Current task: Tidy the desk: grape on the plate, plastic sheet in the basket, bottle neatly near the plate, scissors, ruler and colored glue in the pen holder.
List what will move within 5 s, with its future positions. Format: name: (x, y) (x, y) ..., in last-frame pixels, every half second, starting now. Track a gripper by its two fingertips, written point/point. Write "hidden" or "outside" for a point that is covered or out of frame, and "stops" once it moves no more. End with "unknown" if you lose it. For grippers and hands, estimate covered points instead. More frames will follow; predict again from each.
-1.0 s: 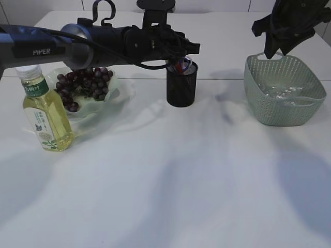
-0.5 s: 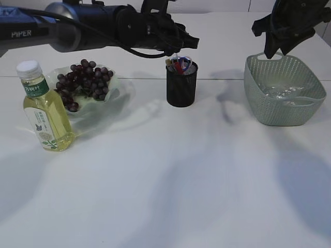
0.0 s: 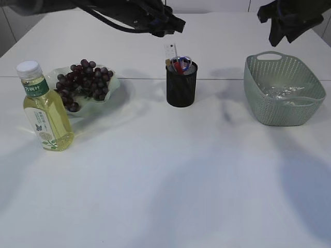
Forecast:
robot's left gripper: (169, 25)/(178, 27) (145, 3)/(159, 6) outside outside outside stops
robot's right gripper: (274, 42)/(289, 39) (286, 10)/(302, 7) outside outside outside stops

